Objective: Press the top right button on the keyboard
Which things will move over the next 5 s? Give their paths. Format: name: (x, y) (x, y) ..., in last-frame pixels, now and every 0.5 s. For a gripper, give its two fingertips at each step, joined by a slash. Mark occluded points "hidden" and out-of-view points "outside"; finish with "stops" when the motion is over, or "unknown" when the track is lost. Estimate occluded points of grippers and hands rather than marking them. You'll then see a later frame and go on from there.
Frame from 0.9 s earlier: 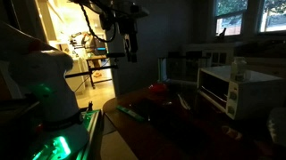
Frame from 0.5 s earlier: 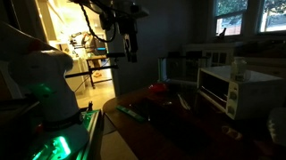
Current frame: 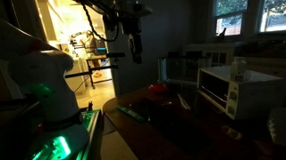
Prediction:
black robot gripper: (135, 63)/(140, 64) (160, 76)/(162, 76) (169, 95)/(172, 95) (173, 105)/(175, 105) (178, 116)/(180, 116) (187, 130)/(189, 130) (190, 140)/(192, 140) (192, 140)/(194, 140) (191, 136)/(193, 136) (189, 132)/(192, 132) (188, 128)/(190, 128)

